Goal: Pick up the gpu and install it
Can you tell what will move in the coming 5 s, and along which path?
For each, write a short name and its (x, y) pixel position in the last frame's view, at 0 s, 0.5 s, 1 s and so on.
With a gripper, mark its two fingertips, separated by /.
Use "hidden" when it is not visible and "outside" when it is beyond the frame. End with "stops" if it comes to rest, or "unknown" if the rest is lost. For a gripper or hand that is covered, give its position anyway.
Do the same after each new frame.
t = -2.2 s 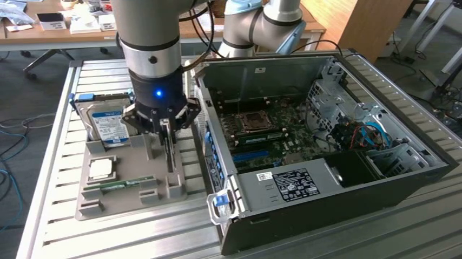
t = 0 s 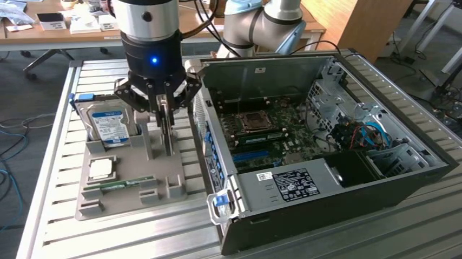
graphics card: (166, 126) (165, 123) (165, 119) (164, 116) (164, 112) (164, 109) (163, 105) (163, 102) (162, 99) stops
gripper: (170, 123)/(161, 124) (170, 120)/(160, 121) (170, 117)/(160, 118) (169, 113)/(159, 114) (169, 109)/(159, 110) (168, 106)/(158, 107) (168, 103)/(158, 104) (168, 100)/(157, 101) (168, 98)/(157, 99) stops

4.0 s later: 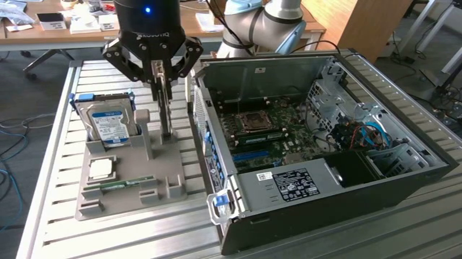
graphics card: (162, 99) (162, 97) (162, 96) (162, 95) (162, 93) (161, 91) (161, 89) (163, 88) (168, 87) (172, 87) (176, 87)
gripper: (168, 98)/(157, 99) (167, 95)/(157, 96) (167, 95)/(157, 96) (167, 94)/(157, 95) (167, 90)/(156, 91) (167, 88)/(156, 89) (167, 88)/(156, 89) (167, 88)/(156, 89) (170, 87)/(159, 88) (175, 87)/(164, 88) (179, 86)/(169, 87)

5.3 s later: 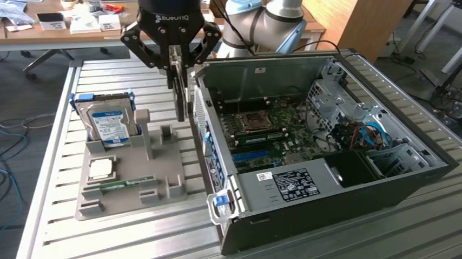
graphics card: (178, 86) (185, 86) (190, 85) (196, 85) (202, 84) (207, 84) (211, 85) (216, 85) (219, 85) (221, 85) (223, 85)
gripper: (182, 86)/(171, 87) (188, 85)/(177, 86) (194, 85)/(183, 86) (199, 84)/(189, 85) (207, 83)/(197, 84) (212, 83)/(202, 84) (215, 83)/(205, 83) (217, 82)/(207, 83) (220, 82)/(210, 83) (222, 82)/(212, 83) (224, 82)/(214, 83)

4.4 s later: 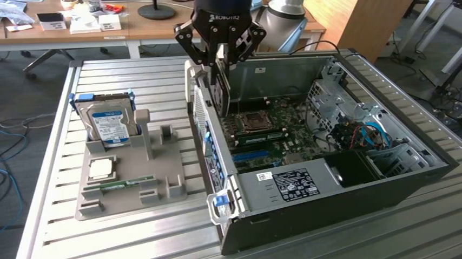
graphics card: (221, 85) (222, 85) (224, 85) (226, 84) (227, 84) (229, 84) (230, 84) (232, 84) (235, 84) (237, 84) (239, 83)
gripper: (222, 82)/(212, 83) (224, 82)/(214, 83) (225, 82)/(216, 82) (227, 81)/(217, 82) (228, 81)/(219, 82) (230, 81)/(220, 82) (231, 81)/(221, 82) (232, 81)/(223, 82) (235, 81)/(226, 81) (238, 80)/(229, 81) (240, 80)/(231, 81)

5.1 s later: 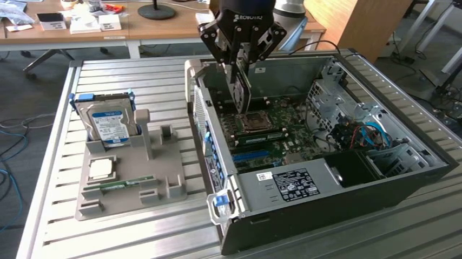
graphics card: (240, 83) (240, 83) (241, 83) (243, 83) (247, 83) (252, 83) (256, 83) (260, 82) stops
gripper: (241, 80)/(231, 81) (241, 80)/(231, 81) (242, 80)/(232, 81) (244, 80)/(235, 81) (248, 79)/(239, 80) (253, 79)/(244, 80) (257, 79)/(248, 79) (260, 78)/(252, 79) stops

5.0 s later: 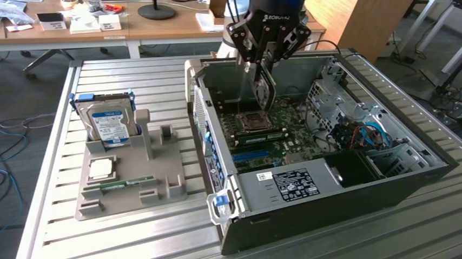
graphics card: (263, 82) (265, 82) (268, 81) (270, 81) (272, 81) stops
gripper: (263, 78)/(254, 79) (265, 78)/(257, 78) (268, 77)/(259, 78) (270, 77)/(262, 78) (271, 77)/(263, 78) stops

